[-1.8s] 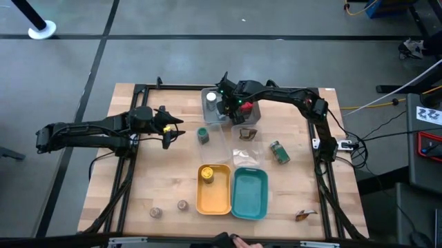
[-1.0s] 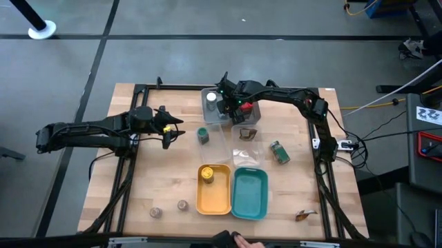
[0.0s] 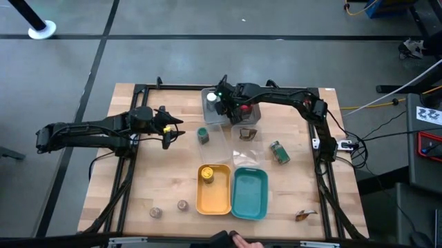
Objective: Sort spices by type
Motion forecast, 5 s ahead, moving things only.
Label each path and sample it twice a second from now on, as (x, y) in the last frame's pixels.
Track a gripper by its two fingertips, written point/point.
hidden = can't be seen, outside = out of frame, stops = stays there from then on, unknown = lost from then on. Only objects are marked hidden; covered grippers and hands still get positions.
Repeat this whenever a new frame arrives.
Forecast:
robot's left gripper: (183, 123)/(185, 132) (183, 121)/(184, 131) (177, 123)/(178, 133) (176, 127)/(177, 137) stops
robot's right gripper: (226, 110)/(223, 101) (224, 109)/(222, 100) (223, 109)/(221, 100) (223, 109)/(221, 100) (223, 109)/(221, 100) (223, 109)/(221, 100) (223, 112)/(221, 100) (227, 104)/(224, 91) (244, 104)/(247, 90) (252, 107)/(259, 95) (279, 132)/(291, 125)

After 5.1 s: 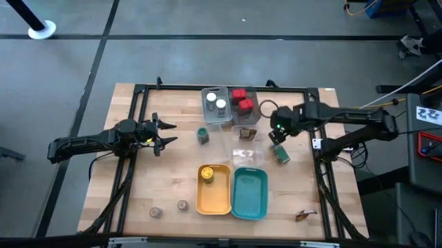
green-capped spice jar: (280, 152) (280, 152) (280, 152) (280, 151) (281, 150) (282, 147) (281, 134) (257, 122) (231, 125) (217, 133) (209, 137)
robot's right gripper: (277, 135)/(289, 128) (272, 141)/(283, 135) (269, 145)/(279, 139) (269, 146)/(277, 141) (269, 146)/(276, 142) (271, 140)/(277, 136) (273, 126)/(280, 120) (245, 116)/(250, 109) (222, 125)/(223, 116) (210, 138)/(209, 128) (205, 140)/(202, 129)

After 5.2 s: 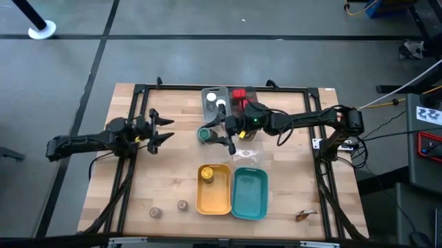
robot's left gripper: (174, 122)/(175, 133) (181, 124)/(181, 136) (203, 124)/(203, 135) (204, 128)/(204, 139) (205, 130)/(204, 141) (204, 127)/(203, 139) (203, 124)/(203, 137) (213, 124)/(213, 137) (213, 127)/(213, 137) stops

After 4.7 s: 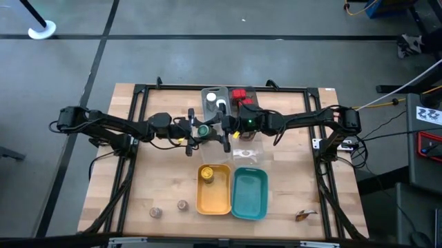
green-capped spice jar: (207, 132) (207, 132) (214, 138) (218, 142) (218, 143) (218, 146) (219, 148) (217, 149) (213, 149) stops
robot's left gripper: (213, 128)/(213, 138) (213, 129)/(213, 138) (220, 135)/(220, 144) (225, 140)/(225, 148) (224, 141)/(224, 150) (229, 146)/(228, 155) (227, 145)/(227, 154) (225, 142)/(226, 151) (217, 145)/(219, 154) (214, 146)/(216, 154) (212, 146)/(214, 155)
robot's right gripper: (203, 135)/(202, 124) (203, 136)/(203, 121) (215, 123)/(217, 107) (219, 126)/(221, 111) (220, 126)/(221, 111) (220, 126)/(221, 111) (220, 127)/(222, 112) (221, 128)/(223, 113) (222, 128)/(223, 114) (222, 128)/(223, 114) (224, 143)/(222, 129)

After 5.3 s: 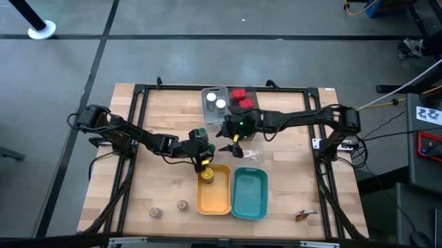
robot's left gripper: (212, 146)/(214, 155) (212, 146)/(214, 154) (211, 146)/(213, 155) (211, 144)/(213, 155) (204, 140)/(207, 151) (198, 162)/(195, 175) (196, 189)/(190, 202) (186, 194)/(181, 207) (182, 196)/(176, 209) (184, 199)/(179, 212) (188, 201)/(182, 213)
robot's right gripper: (218, 150)/(216, 137) (210, 150)/(209, 137) (209, 150)/(208, 137) (209, 149)/(208, 136) (209, 148)/(208, 134) (217, 153)/(216, 139) (229, 182)/(225, 168) (232, 199)/(229, 183) (236, 207)/(234, 191) (238, 212)/(237, 195) (238, 212)/(237, 195)

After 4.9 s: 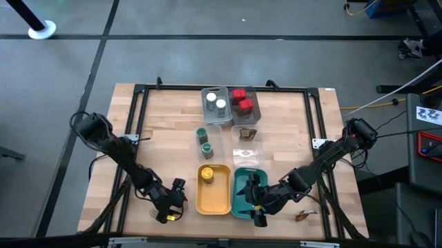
small brown spice jar: (182, 205) (181, 208) (188, 205) (212, 191) (237, 181) (246, 183) (246, 184) (246, 185) (248, 188) stops
robot's left gripper: (187, 202)/(182, 214) (188, 202)/(185, 210) (189, 210)/(185, 218) (218, 184)/(214, 194) (245, 176)/(244, 186) (253, 179)/(252, 188) (251, 180)/(250, 188) (255, 179)/(254, 189) (256, 186)/(255, 195) stops
robot's right gripper: (238, 212)/(237, 195) (238, 212)/(237, 196) (244, 210)/(242, 193) (254, 195)/(253, 178) (260, 180)/(261, 163) stops

